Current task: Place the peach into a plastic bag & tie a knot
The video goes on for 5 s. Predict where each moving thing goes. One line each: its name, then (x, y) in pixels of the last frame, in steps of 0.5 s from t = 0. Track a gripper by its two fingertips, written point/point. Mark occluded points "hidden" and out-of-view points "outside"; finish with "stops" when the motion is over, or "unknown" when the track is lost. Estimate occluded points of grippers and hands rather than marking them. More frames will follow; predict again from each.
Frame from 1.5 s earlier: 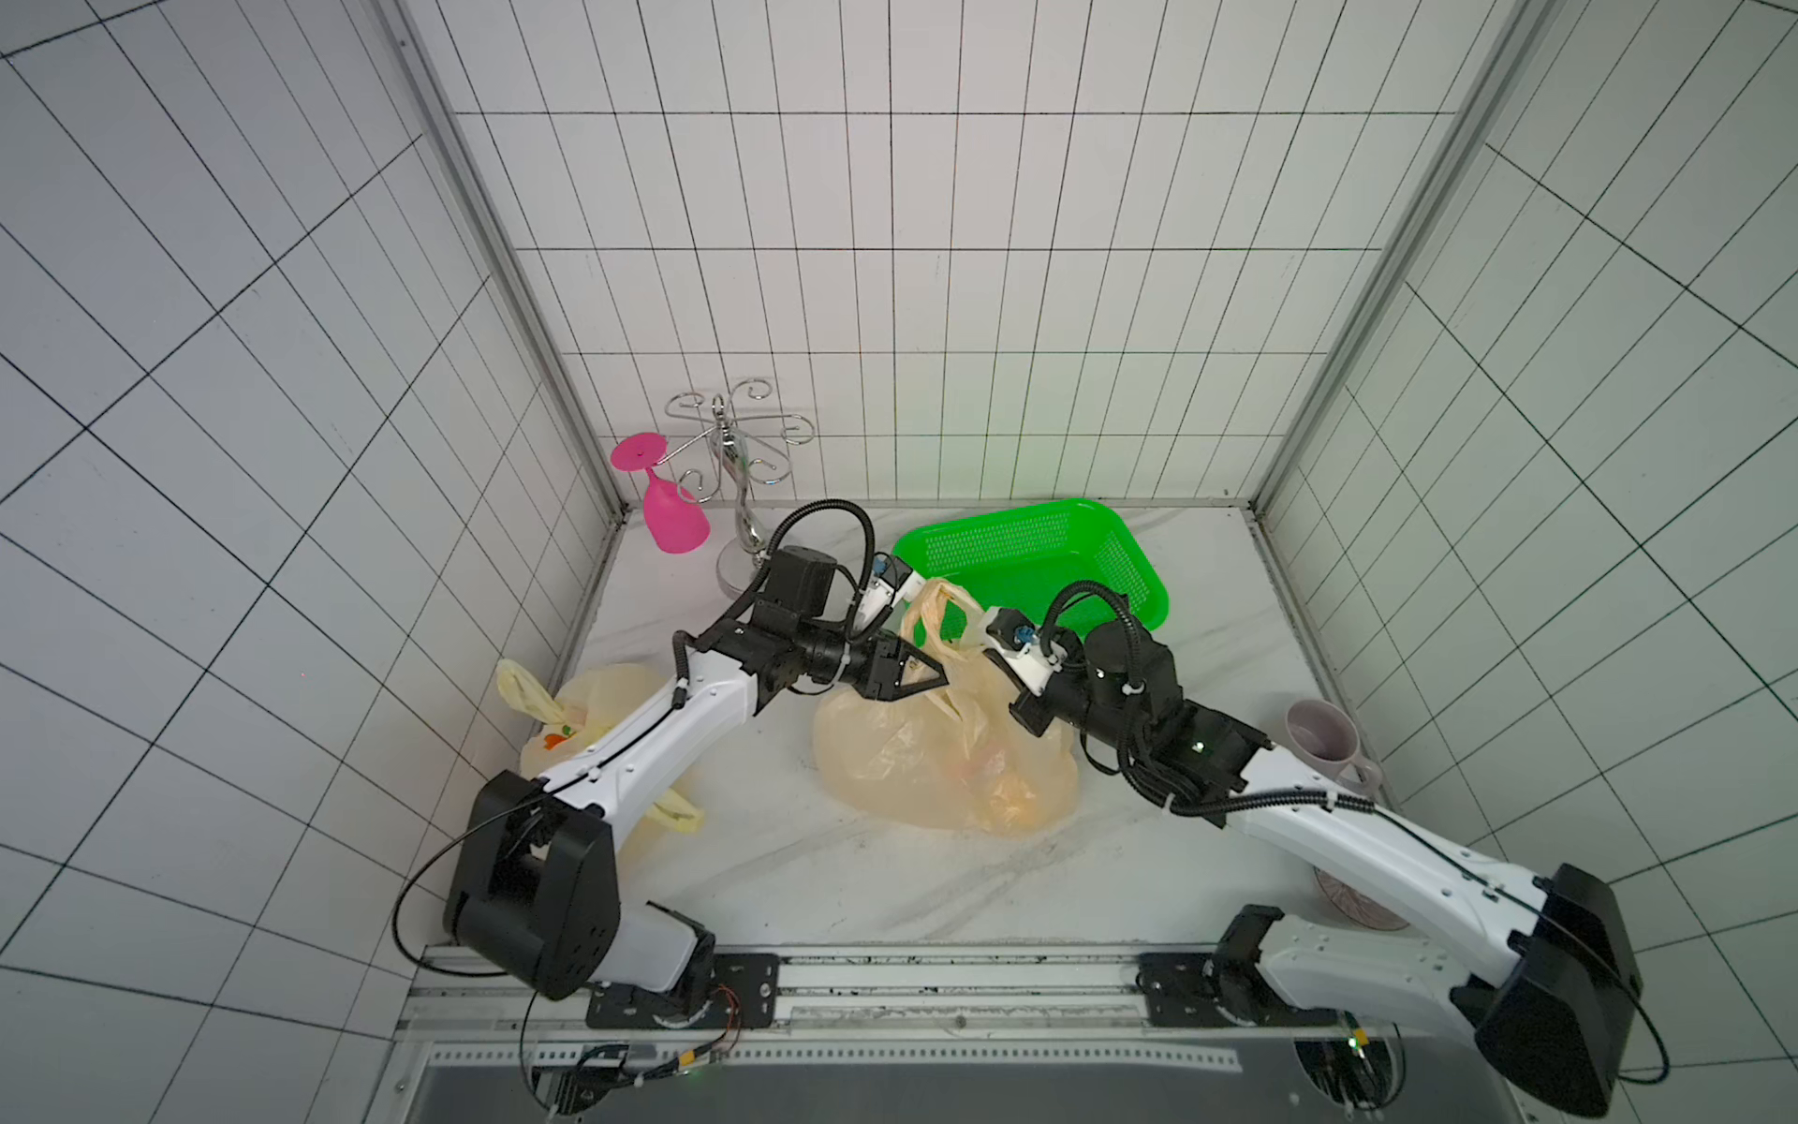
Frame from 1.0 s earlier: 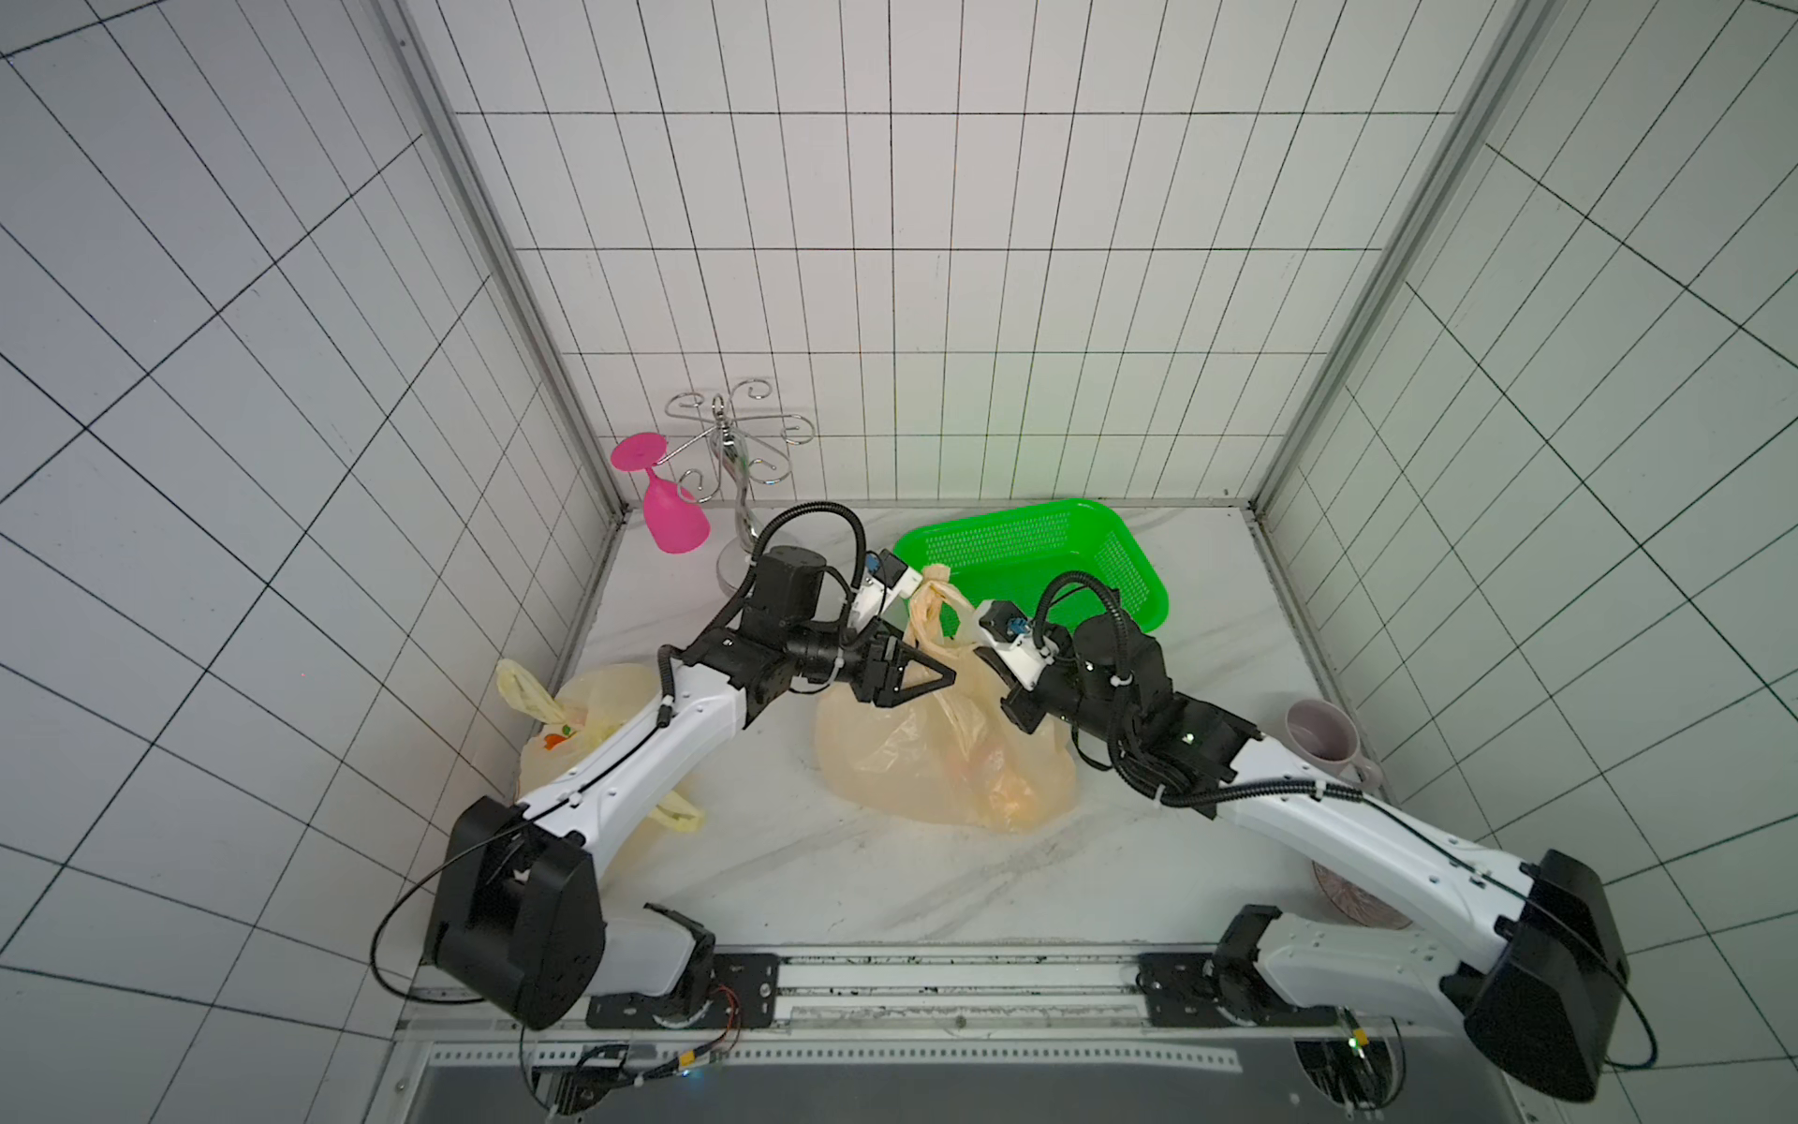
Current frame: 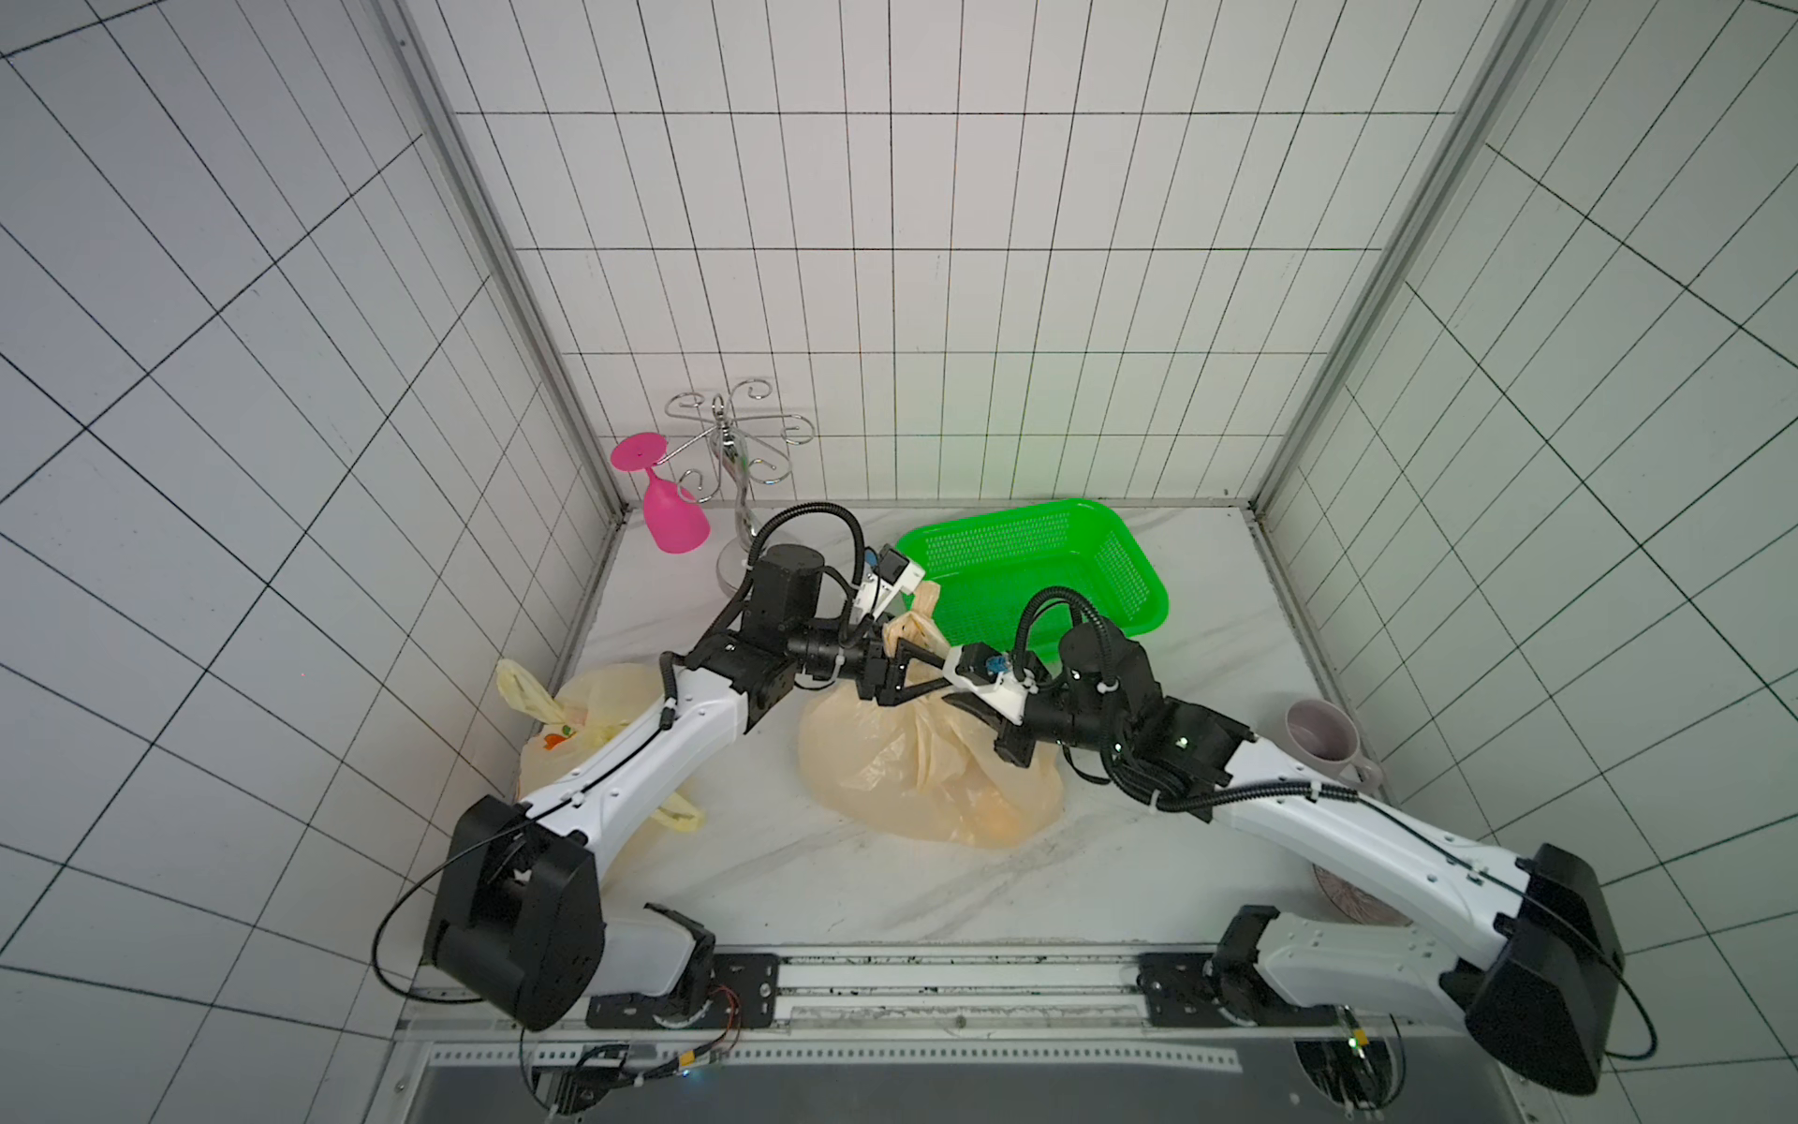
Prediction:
robot's left gripper: (947, 653)/(960, 676) (959, 668)/(960, 672) (957, 661)/(958, 666) (957, 660)/(959, 668) (950, 652)/(954, 663) (939, 643)/(942, 647) (938, 633)/(938, 633) (935, 641)/(935, 641) (927, 643)/(931, 643) (920, 652)/(933, 655) (911, 658)/(926, 668)
robot's right gripper: (942, 700)/(942, 699) (936, 713)/(942, 694) (963, 624)/(987, 603) (925, 603)/(953, 599) (935, 598)/(935, 598) (977, 569)/(977, 569) (960, 616)/(960, 615) (911, 713)/(912, 713) (931, 699)/(932, 699) stops

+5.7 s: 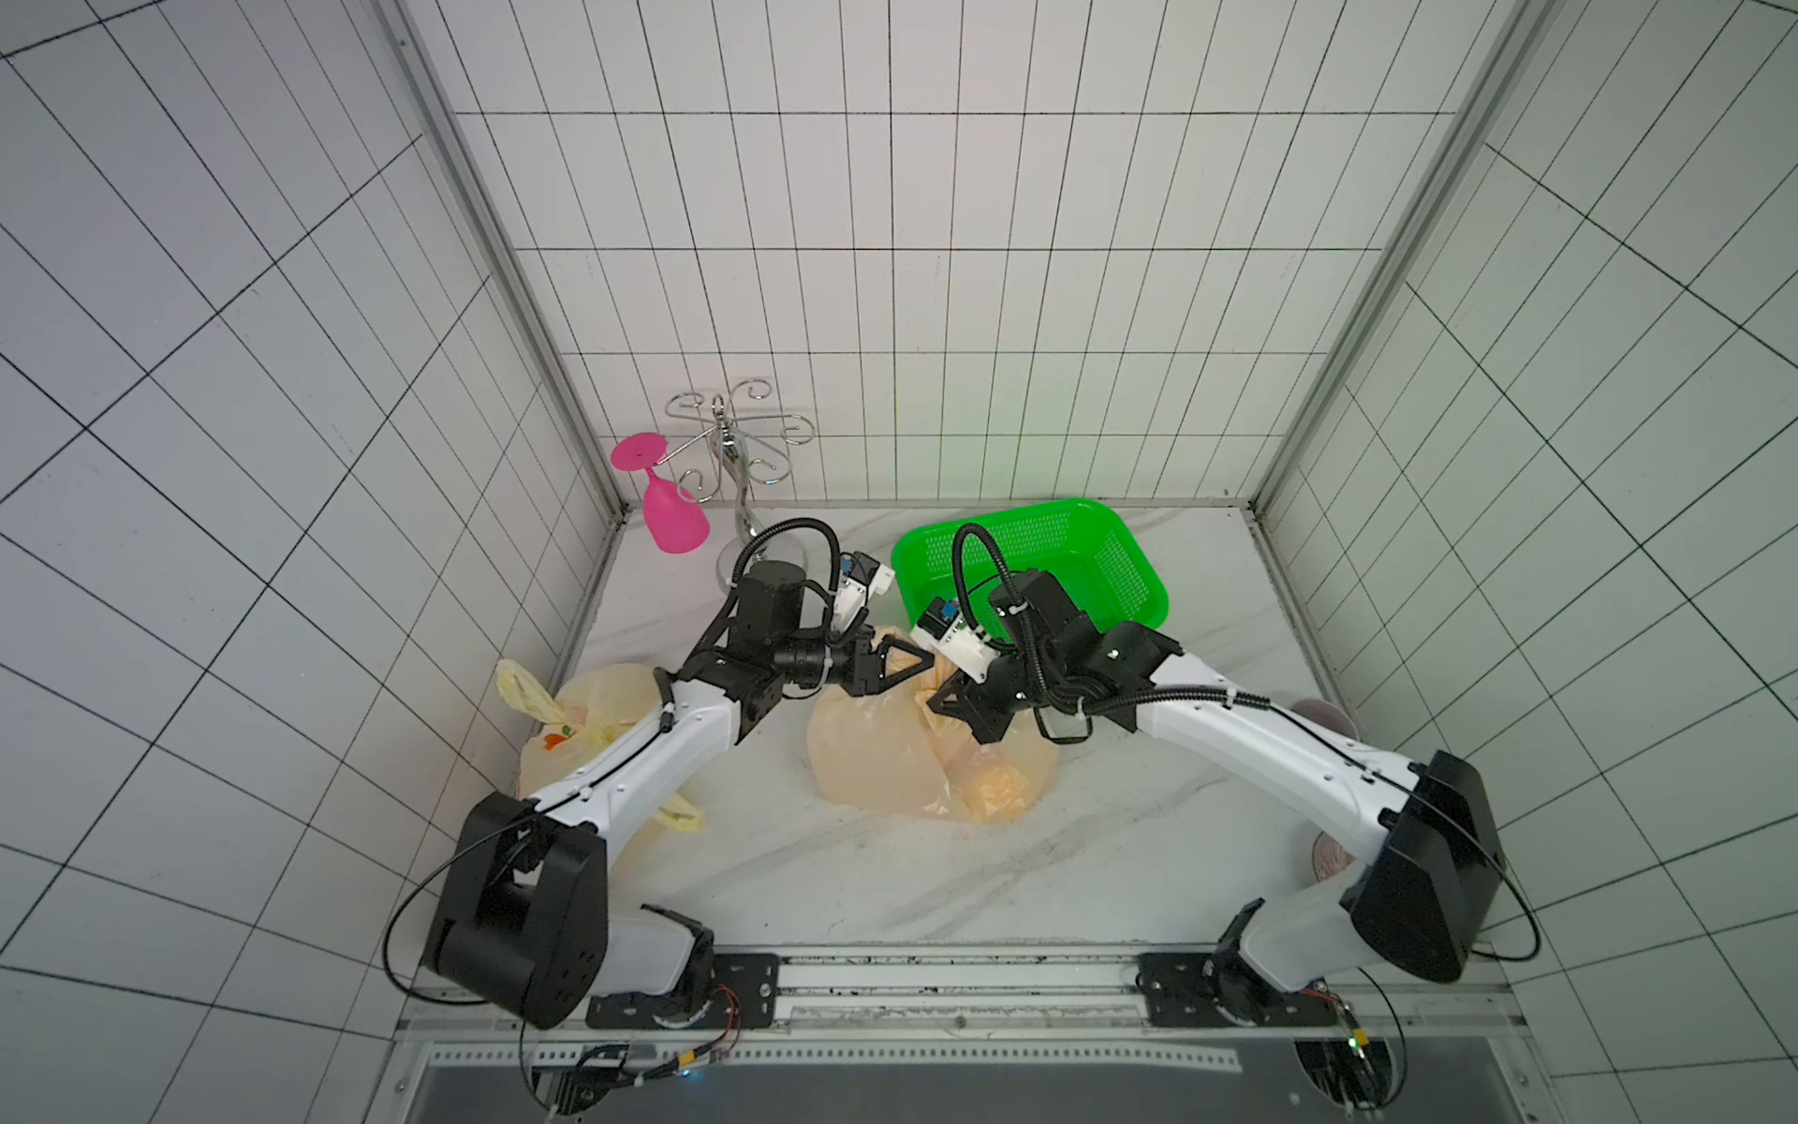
pale orange plastic bag: (933, 733) (930, 722) (930, 719) (930, 725) (930, 728) (927, 724) (920, 717) (916, 711) (921, 711) (905, 695) (905, 702)
robot's left gripper: (924, 656)/(933, 661) (926, 653)/(926, 653) (934, 658)/(934, 658) (938, 664)/(939, 664) (939, 665)/(939, 666) (938, 669)/(938, 669) (933, 658)/(933, 659) (898, 664)/(913, 676) (930, 686)/(930, 686) (890, 659)/(906, 670) (876, 651)/(899, 669)
robot's right gripper: (931, 708)/(931, 708) (941, 716)/(953, 696) (983, 713)/(1019, 655) (959, 716)/(989, 650) (946, 732)/(964, 677) (942, 709)/(952, 681) (929, 677)/(933, 670) (927, 661)/(927, 660) (936, 642)/(936, 641) (931, 638)/(931, 638) (920, 646)/(921, 646)

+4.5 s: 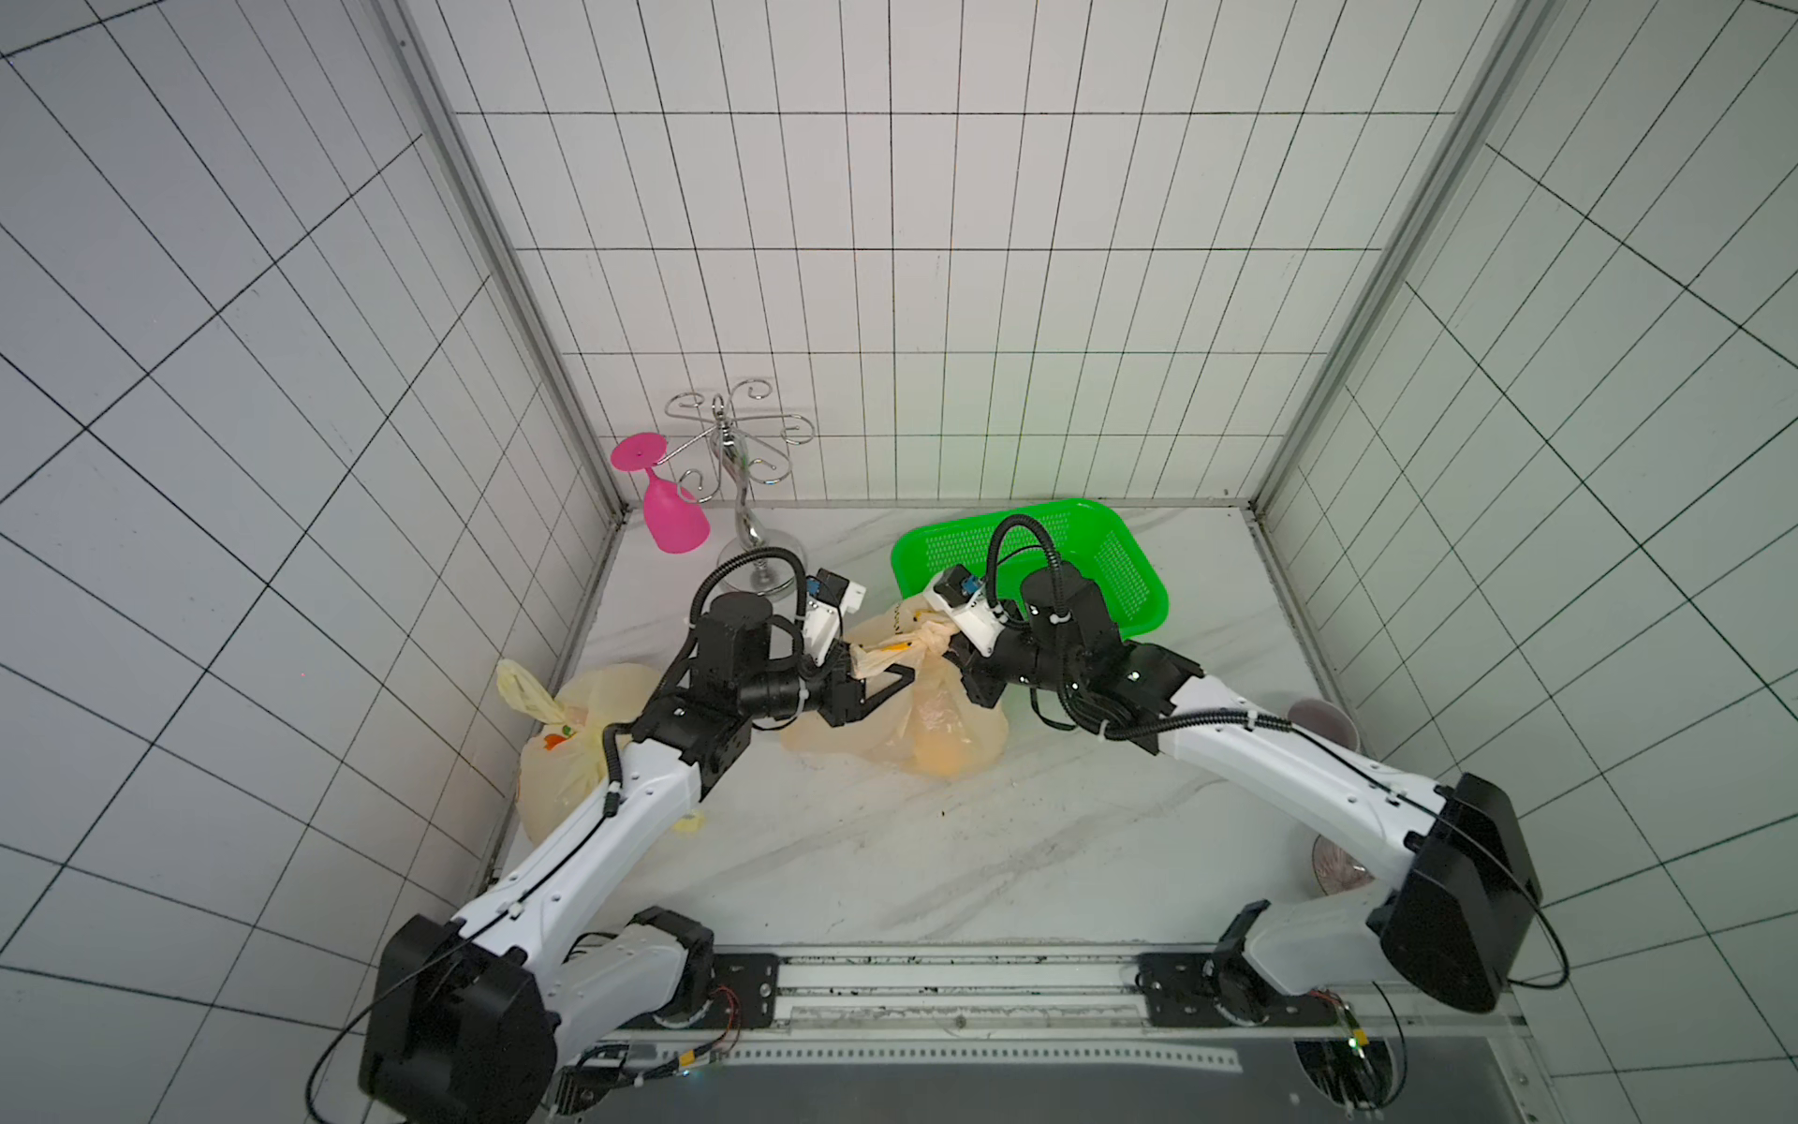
pale orange plastic bag: (905, 694) (905, 701) (905, 708) (909, 709) (938, 709) (957, 704) (965, 710) (964, 727) (964, 729) (964, 718) (954, 714)
robot's left gripper: (896, 663)/(910, 674) (878, 652)/(900, 669) (853, 635)/(890, 664) (828, 621)/(881, 652) (863, 633)/(917, 674) (850, 644)/(906, 687) (829, 611)/(880, 653) (883, 641)/(919, 686) (913, 681)/(914, 681) (936, 715)/(936, 716) (933, 714)/(949, 738)
robot's right gripper: (933, 638)/(933, 638) (921, 645)/(922, 644) (917, 666)/(918, 665) (928, 662)/(928, 661) (959, 655)/(960, 655) (968, 645)/(969, 644) (982, 658)/(982, 658) (976, 675)/(977, 675) (984, 663)/(992, 654) (974, 608)/(978, 605) (965, 621)/(965, 621)

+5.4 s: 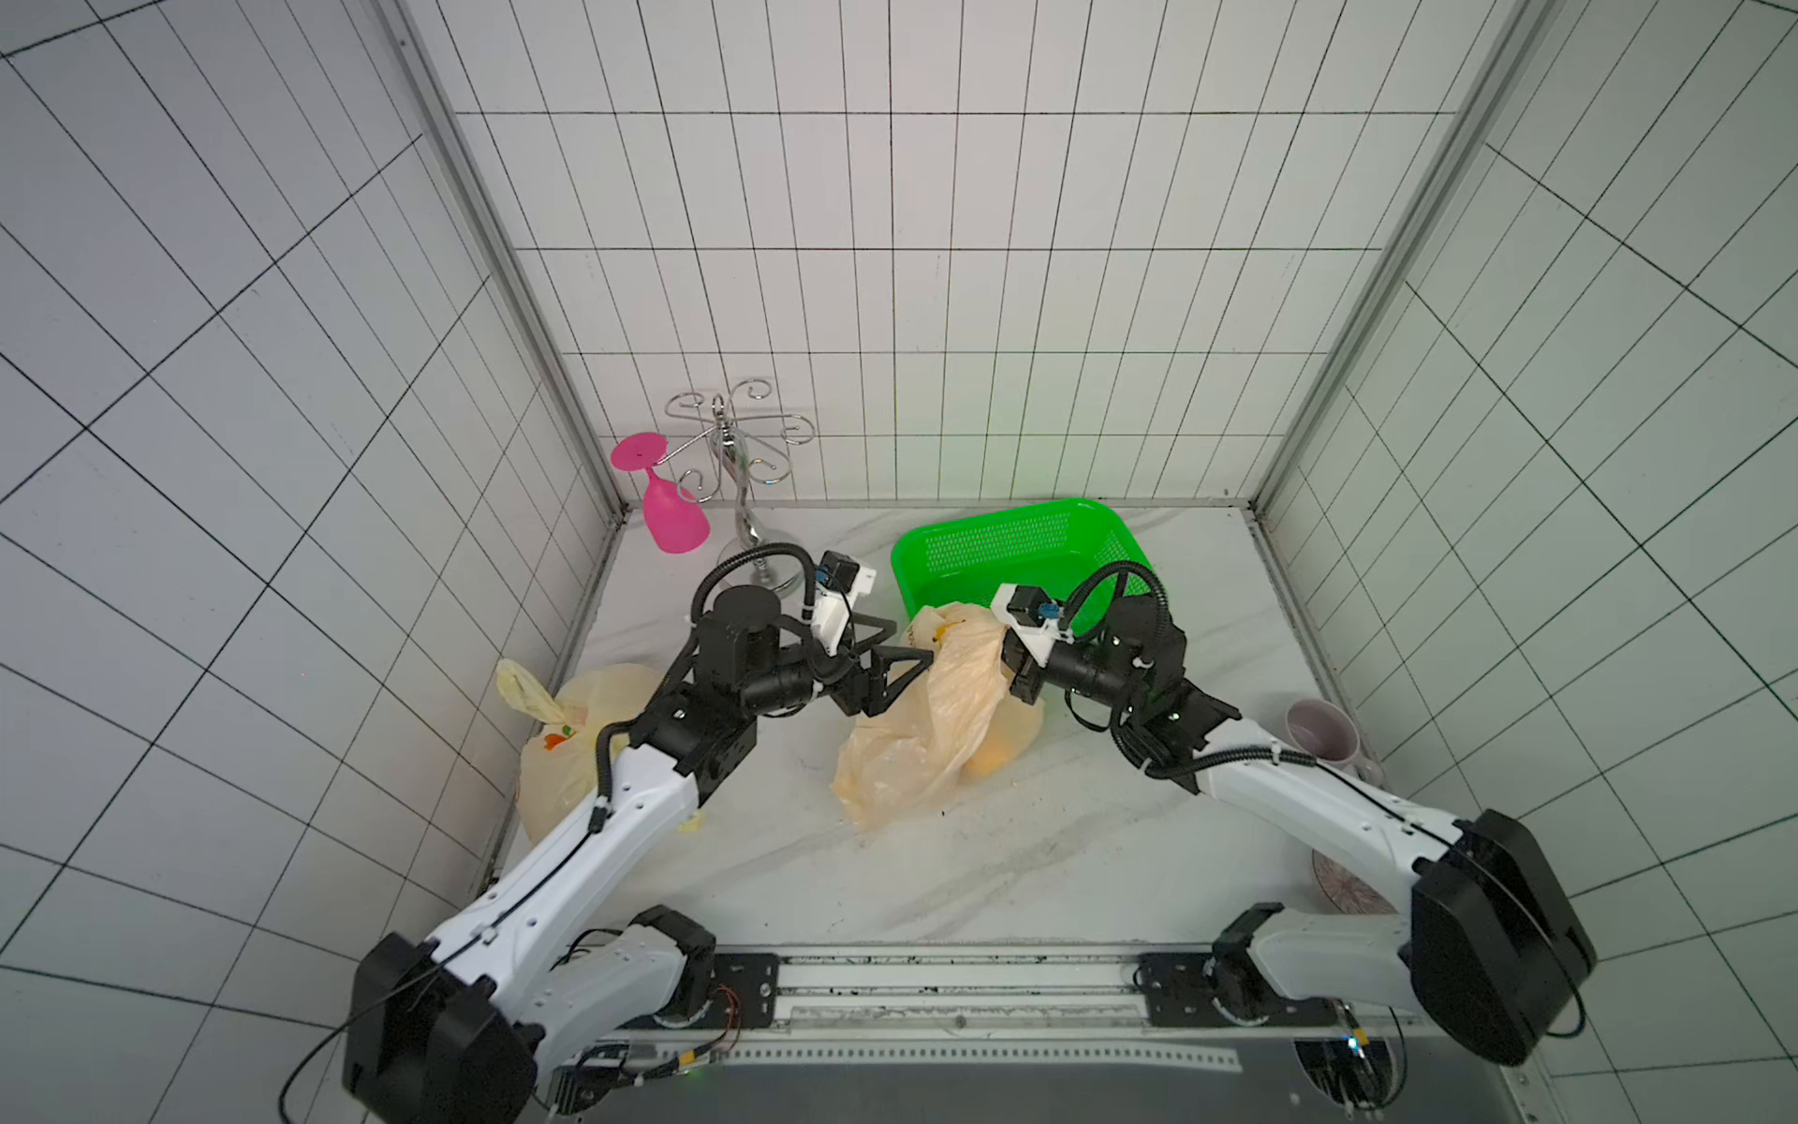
pale orange plastic bag: (941, 714) (944, 717) (983, 728) (958, 707) (957, 718) (951, 724) (980, 747) (962, 743) stops
robot's left gripper: (896, 627)/(930, 656) (955, 680)/(957, 682) (1003, 704)/(1003, 704) (948, 675)/(961, 688) (919, 619)/(938, 632) (949, 622)/(949, 623) (982, 661)/(982, 661) (977, 664)/(977, 665) (942, 658)/(955, 670) (896, 601)/(907, 609) (929, 623)/(938, 634)
robot's right gripper: (965, 622)/(965, 622) (958, 615)/(961, 610) (949, 598)/(958, 585) (964, 583)/(965, 582) (962, 599)/(962, 598) (957, 613)/(958, 607) (946, 602)/(953, 585) (942, 585)/(953, 571) (946, 595)/(948, 592) (947, 611)/(947, 611) (944, 623)/(945, 617)

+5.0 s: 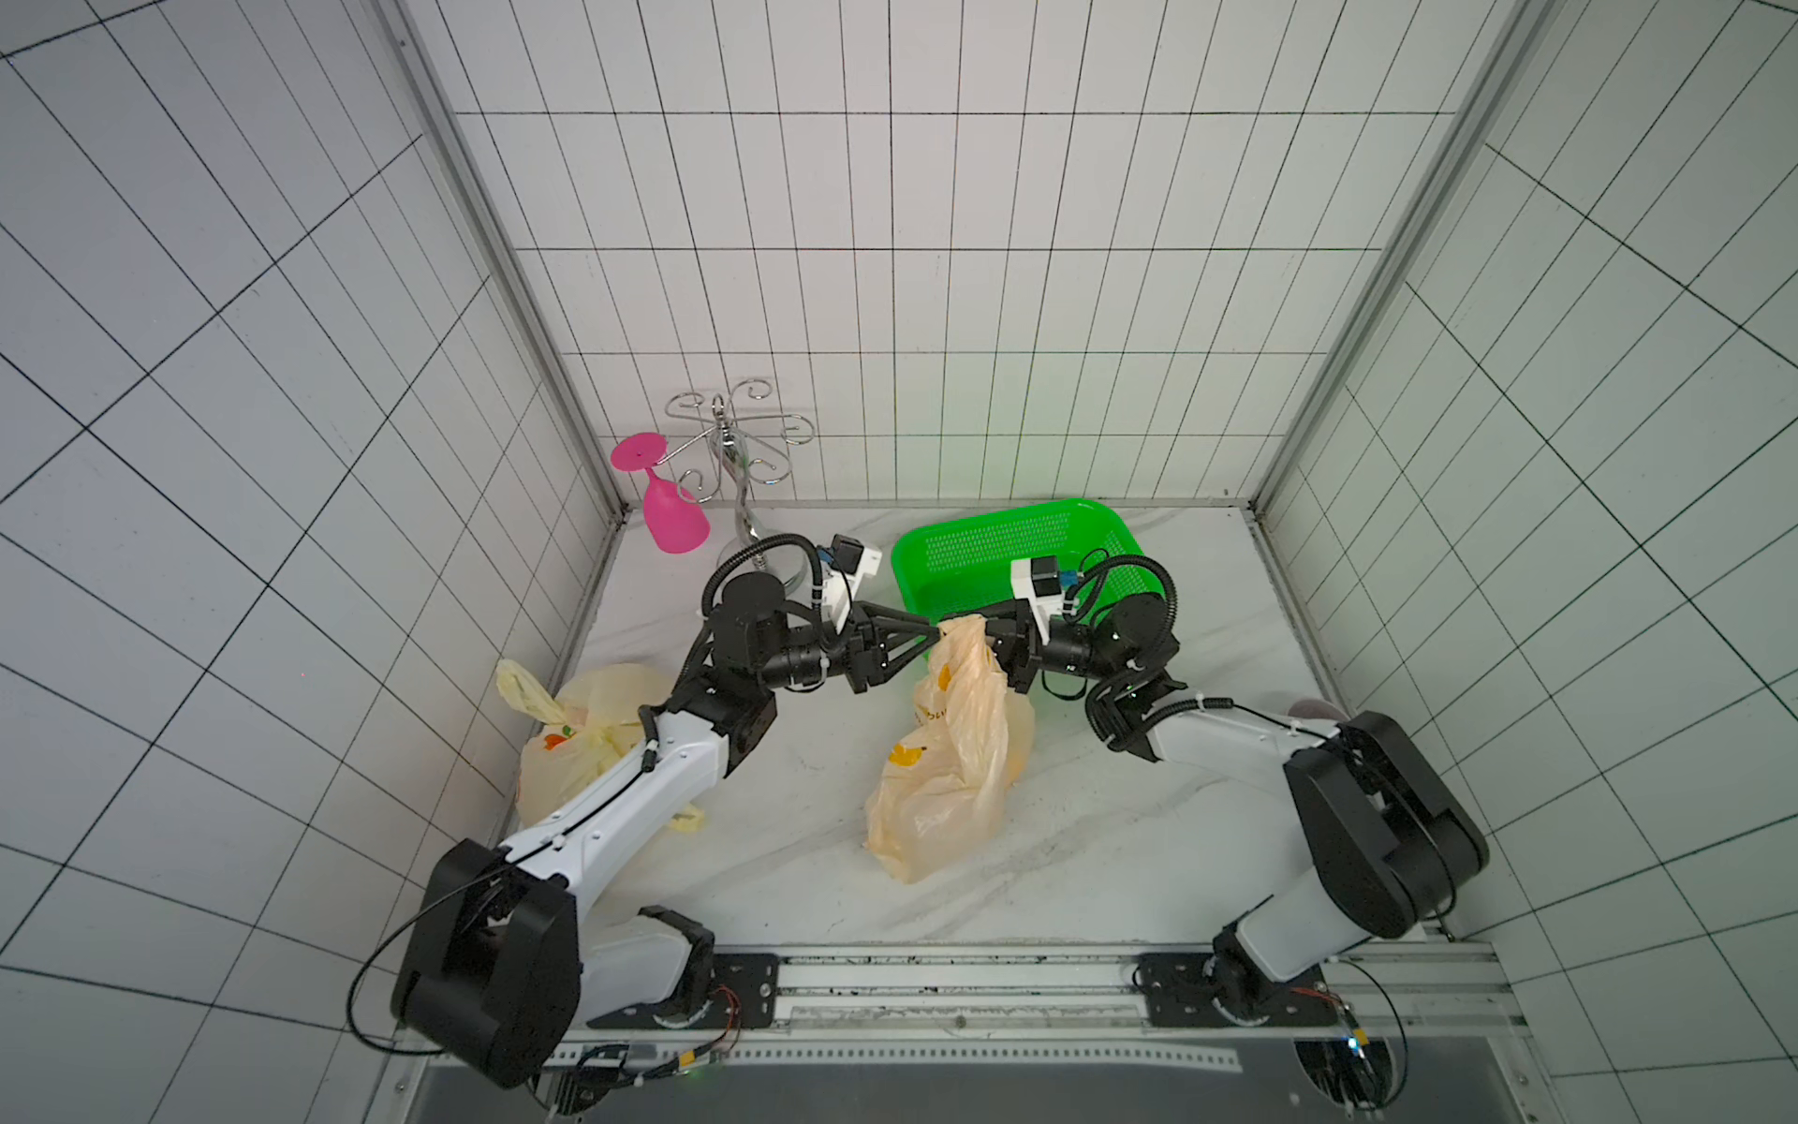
pale orange plastic bag: (952, 747) (950, 748) (943, 744) (932, 742) stops
robot's left gripper: (929, 623)/(938, 634) (944, 636)/(947, 640) (926, 627)/(929, 630) (925, 630)/(929, 634) (914, 620)/(915, 620) (890, 611)/(901, 619) (922, 651)/(936, 665) (936, 662)/(952, 680) (857, 635)/(874, 648) (893, 629)/(901, 634) (901, 632)/(913, 645)

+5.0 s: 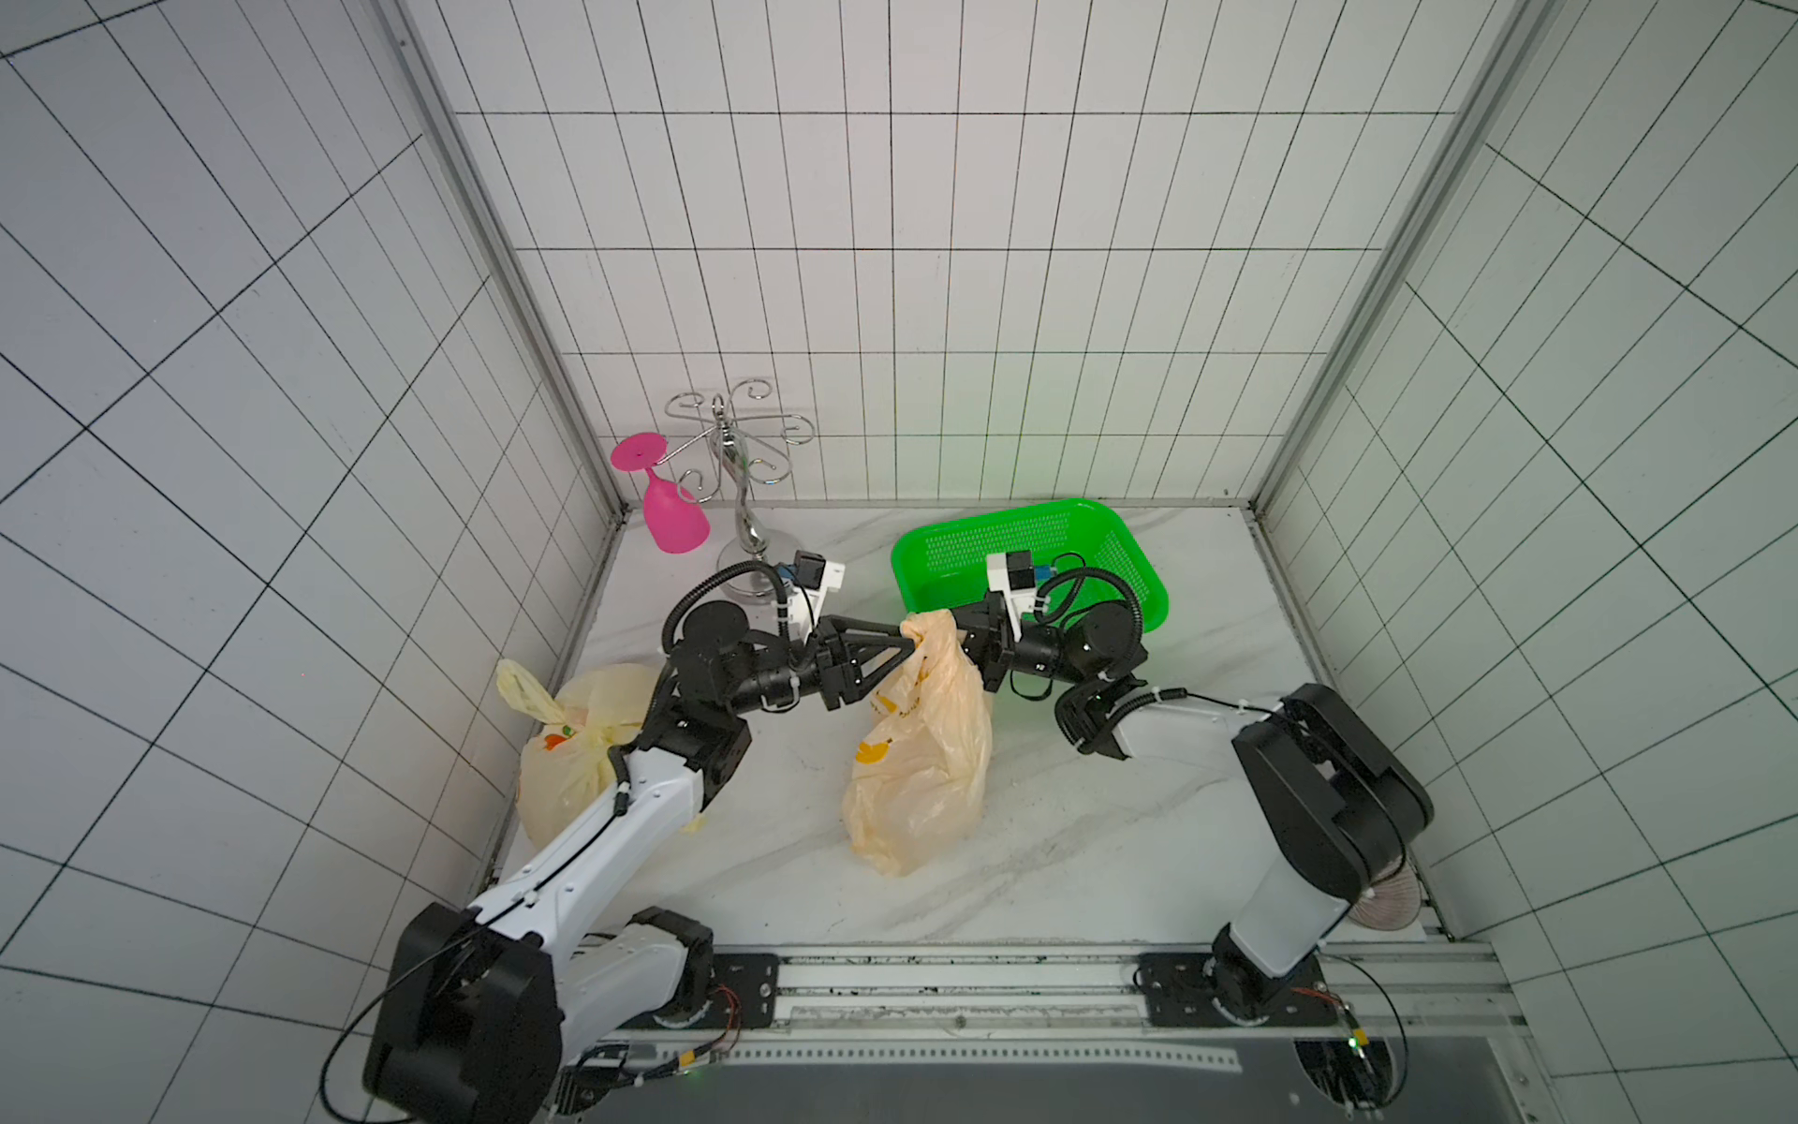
pale orange plastic bag: (919, 742) (911, 735) (903, 729) (898, 729) (894, 733) (885, 734) (874, 736) (881, 735) (919, 729) (952, 736) (952, 722)
robot's left gripper: (901, 632)/(913, 645) (918, 640)/(920, 642) (897, 625)/(897, 625) (891, 621)/(891, 621) (897, 628)/(897, 628) (899, 631)/(899, 631) (899, 631)/(899, 631) (891, 629)/(891, 629) (855, 611)/(856, 611) (814, 672)/(814, 672) (813, 660)/(815, 659)
robot's right gripper: (915, 619)/(915, 619) (911, 622)/(912, 622) (925, 613)/(926, 606) (978, 600)/(983, 593) (984, 711)/(993, 706) (894, 704)/(930, 689) (893, 700)/(927, 690) (911, 694)/(913, 693) (996, 678)/(997, 678) (1083, 712)/(1084, 712) (1087, 696)/(1087, 696)

